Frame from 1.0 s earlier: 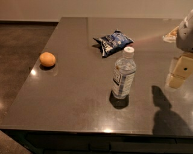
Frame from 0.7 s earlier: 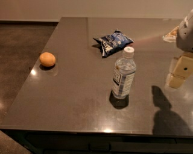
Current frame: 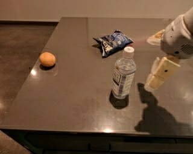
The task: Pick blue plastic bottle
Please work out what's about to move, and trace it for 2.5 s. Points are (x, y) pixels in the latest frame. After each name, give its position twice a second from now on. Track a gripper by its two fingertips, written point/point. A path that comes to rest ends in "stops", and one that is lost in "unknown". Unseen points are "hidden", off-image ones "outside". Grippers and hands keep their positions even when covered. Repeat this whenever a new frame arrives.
clear plastic bottle with blue label: (124, 74) (124, 74) (124, 74) (123, 74) (126, 68) (129, 62)
robot gripper: (147, 89)/(147, 41) (134, 90)/(135, 43) (125, 92)/(125, 46) (117, 80)/(118, 57) (120, 72)/(120, 53) (123, 66)/(124, 46)

